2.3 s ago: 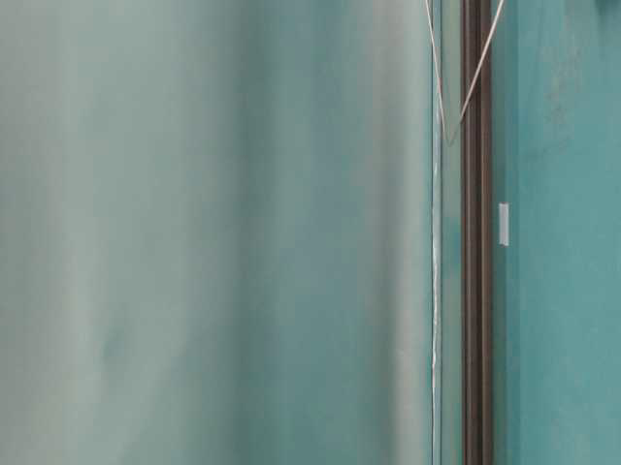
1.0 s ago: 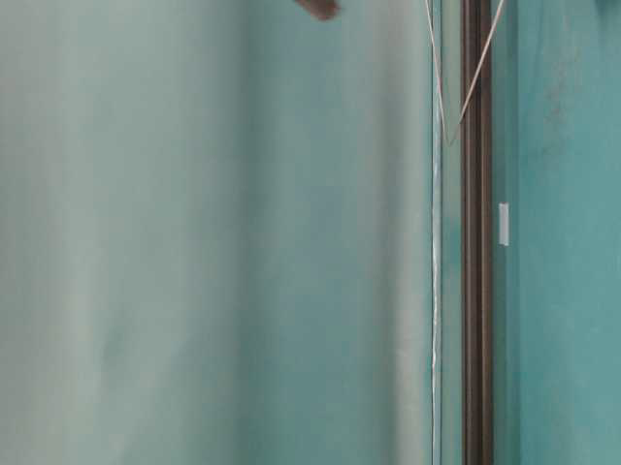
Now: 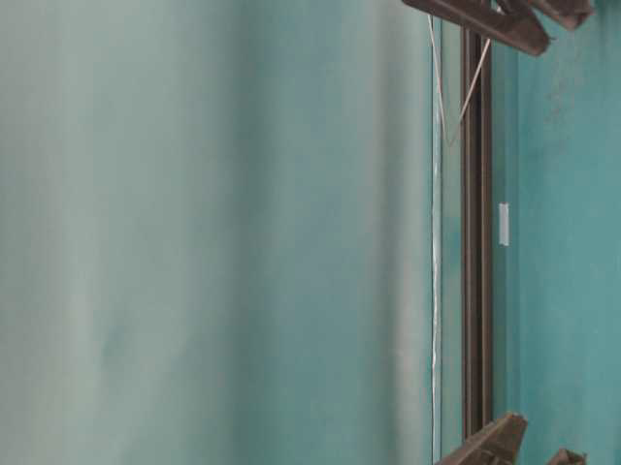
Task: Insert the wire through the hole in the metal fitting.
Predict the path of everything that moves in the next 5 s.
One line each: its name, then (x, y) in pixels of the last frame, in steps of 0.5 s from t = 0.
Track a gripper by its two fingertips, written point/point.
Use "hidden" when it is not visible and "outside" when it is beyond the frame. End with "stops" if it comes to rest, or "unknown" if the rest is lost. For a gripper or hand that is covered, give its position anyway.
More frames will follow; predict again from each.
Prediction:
thin white wire: (472, 89) (472, 89) (472, 89) (472, 89) (472, 89) (472, 89) (476, 78) (478, 69) (480, 64) (483, 56) (484, 55)
right gripper: (541, 46)/(584, 17) (570, 61)/(597, 34) (598, 76)/(611, 51) (619, 87)/(619, 65) (619, 85)/(619, 70) (619, 83)/(619, 76) (546, 70)/(553, 60) (482, 57)/(494, 44) (479, 34)/(493, 21) (485, 18)/(500, 6) outside
left gripper: (518, 418)/(576, 453) (518, 415)/(575, 452) (517, 413)/(574, 450) (517, 412)/(573, 449) (518, 412)/(573, 449) (518, 413)/(573, 450) (510, 411)/(564, 448) (505, 411)/(558, 448) (501, 412)/(551, 453) (508, 431)/(555, 460) (525, 463)/(572, 463)

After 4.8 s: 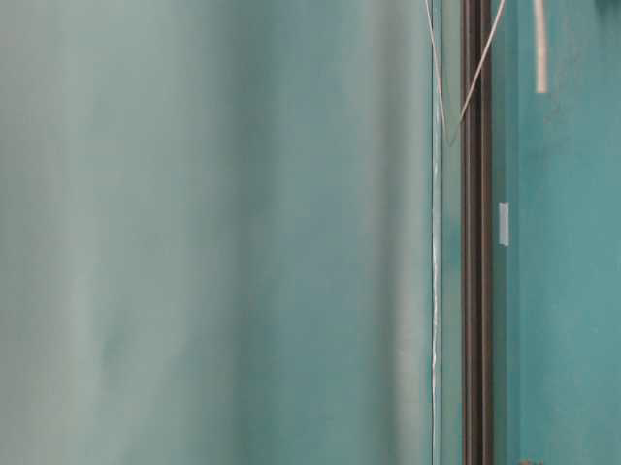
thin white wire: (486, 48) (480, 67) (473, 85) stops

